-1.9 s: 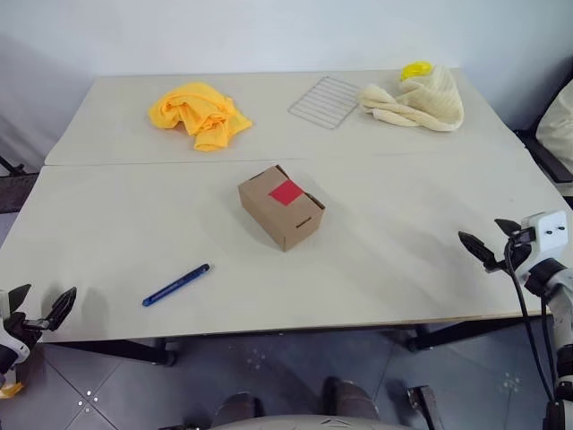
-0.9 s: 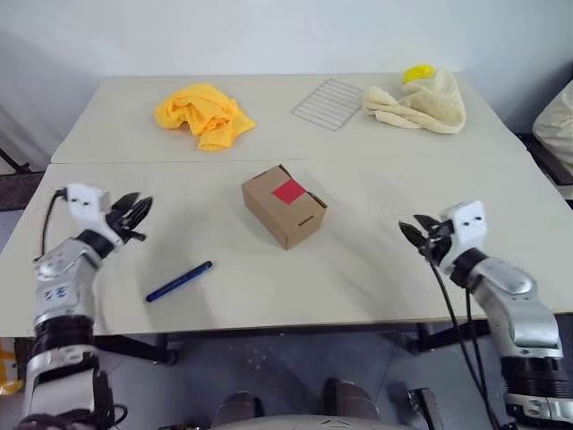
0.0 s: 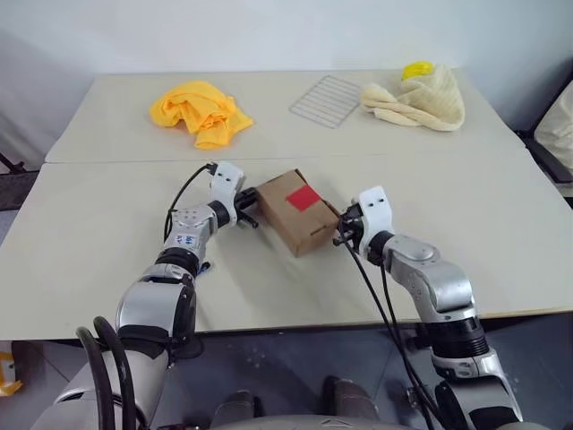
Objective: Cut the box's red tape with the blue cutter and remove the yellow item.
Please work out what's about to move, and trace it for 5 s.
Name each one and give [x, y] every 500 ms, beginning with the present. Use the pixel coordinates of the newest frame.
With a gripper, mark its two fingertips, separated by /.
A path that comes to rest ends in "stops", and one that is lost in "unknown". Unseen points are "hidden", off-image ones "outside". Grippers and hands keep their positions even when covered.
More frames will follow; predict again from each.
cardboard box with red tape: [298, 212] [324, 233] [329, 233] [336, 231] [341, 232] [343, 234] stops
left gripper: [256, 188]/[259, 192] [285, 197]/[287, 201] [283, 193]/[286, 196] [292, 197]/[295, 200] [293, 201]/[295, 205] [274, 190]/[276, 194] [248, 172]/[256, 178] [172, 218]/[194, 239] [161, 248]/[179, 279] [166, 260]/[178, 288] [170, 268]/[178, 290]
right gripper: [337, 220]/[339, 218] [358, 226]/[361, 222] [379, 271]/[381, 268] [374, 264]/[377, 261] [379, 255]/[382, 252] [409, 238]/[411, 234] [421, 221]/[430, 213] [390, 231]/[404, 201] [365, 254]/[376, 214] [361, 260]/[371, 220] [361, 262]/[372, 222]

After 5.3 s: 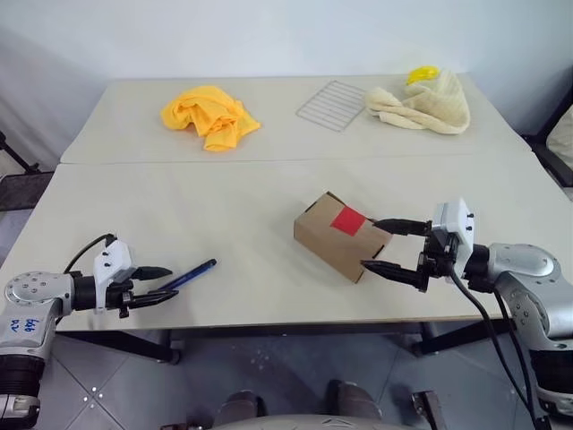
blue cutter: [184, 278] [183, 281] [202, 291] [238, 305] [253, 308] [256, 309] [257, 309] [258, 309] [259, 309] [260, 308] [252, 283]
left gripper: [173, 272]/[178, 292] [175, 282]/[176, 289] [194, 292]/[195, 299] [230, 303]/[229, 311] [245, 305]/[244, 313] [247, 306]/[247, 314] [248, 306]/[247, 314] [249, 306]/[248, 314] [249, 306]/[249, 314] [250, 306]/[249, 314] [243, 284]/[244, 291]
right gripper: [361, 262]/[372, 224] [362, 259]/[374, 219] [347, 259]/[357, 218] [315, 273]/[319, 239] [292, 296]/[293, 288] [289, 302]/[289, 299] [287, 295]/[287, 292] [283, 297]/[284, 294] [273, 306]/[274, 302] [251, 309]/[252, 305] [274, 271]/[276, 261]

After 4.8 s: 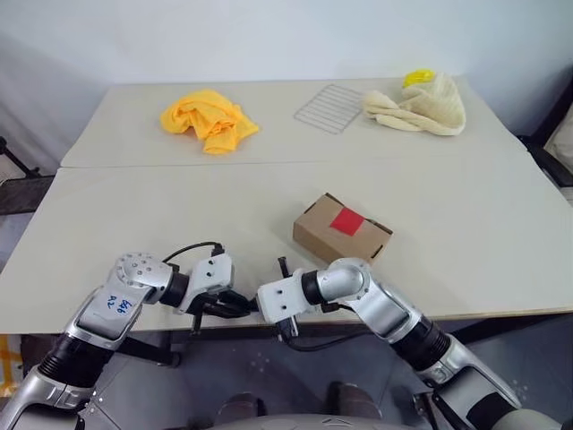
blue cutter: [261, 305] [247, 250] [256, 208] [259, 209] [261, 210] [288, 182] [381, 146] [390, 167] [383, 179] [375, 189] [381, 205]
left gripper: [252, 305]/[251, 313] [237, 251]/[239, 259] [248, 209]/[251, 218] [252, 208]/[255, 217] [256, 208]/[259, 216] [218, 173]/[246, 208] [280, 185]/[298, 218] [318, 216]/[322, 224] [327, 225]/[328, 228] stops
right gripper: [248, 307]/[249, 304] [294, 224]/[300, 208] [269, 187]/[286, 171] [268, 194]/[278, 184] [267, 202]/[270, 197] [296, 175]/[299, 171] [397, 143]/[399, 139] [404, 167]/[406, 163] [396, 180]/[398, 176] [387, 189]/[389, 185] [394, 205]/[397, 200]

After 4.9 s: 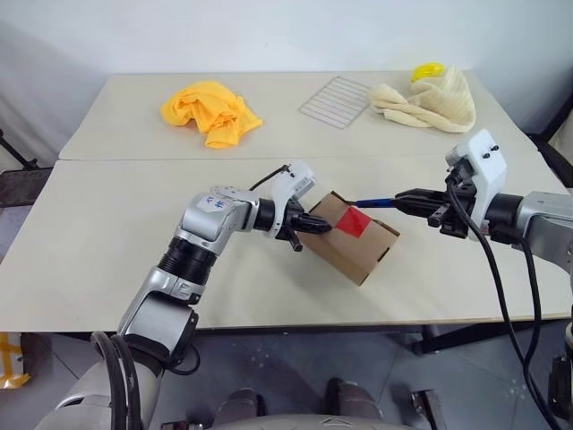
blue cutter: [380, 203] [389, 210] [391, 215] [393, 223] [399, 228] [405, 232] [419, 248] [452, 180] [456, 218] [462, 240] [466, 244]
right gripper: [392, 203]/[395, 198] [402, 211]/[404, 206] [404, 219]/[409, 213] [408, 235]/[418, 224] [414, 239]/[424, 226] [421, 242]/[430, 229] [437, 257]/[446, 242] [474, 196]/[491, 183] [462, 235]/[475, 229] [462, 255]/[488, 251] [432, 230]/[462, 218]

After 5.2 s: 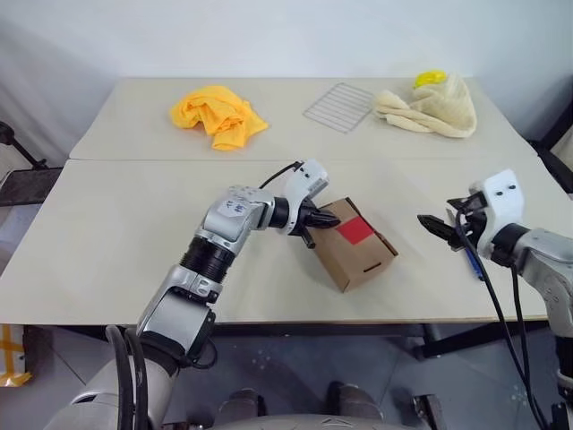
blue cutter: [466, 245] [463, 243] [463, 243] [463, 243] [463, 243] [463, 243] hidden hidden [463, 243] [460, 242] [454, 241]
left gripper: [339, 219]/[340, 222] [295, 235]/[295, 237] [310, 241]/[311, 244] [304, 220]/[304, 222] [306, 196]/[306, 199] [342, 219]/[342, 223] [338, 235]/[338, 238] [336, 234]/[336, 238] [335, 234]/[335, 237] [331, 234]/[331, 237] [328, 234]/[328, 237]
right gripper: [417, 217]/[447, 201] [390, 221]/[393, 218] [373, 236]/[376, 234] [380, 234]/[385, 229] [393, 220]/[407, 207] [366, 231]/[396, 210] [370, 241]/[400, 222] [379, 243]/[407, 228] [388, 246]/[414, 234] [372, 245]/[374, 243] [357, 240]/[359, 239]

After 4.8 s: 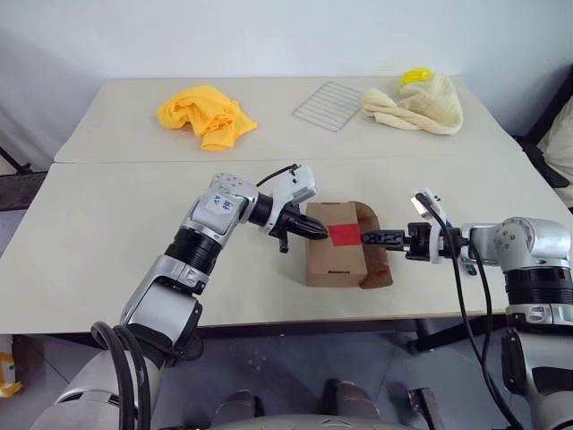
cardboard box with red tape: [346, 245] [343, 245] [348, 241] [356, 228] [357, 224] [356, 220] [355, 222] [357, 222] [359, 226] [353, 232] [350, 237]
left gripper: [328, 234]/[328, 237] [328, 234]/[328, 237] [330, 233]/[330, 236] [321, 226]/[321, 230] [306, 220]/[306, 223] [292, 208]/[293, 210] [330, 179]/[331, 182] [350, 202]/[351, 206] [333, 216]/[334, 220] [311, 224]/[311, 227] [303, 226]/[304, 230]
right gripper: [361, 238]/[363, 236] [351, 244]/[353, 242] [362, 253]/[363, 250] [368, 235]/[370, 233] [369, 229]/[371, 227] [370, 225]/[372, 222] [369, 227]/[371, 224] [368, 227]/[370, 224] [374, 230]/[375, 228] [382, 241]/[384, 238] [382, 250]/[384, 247]

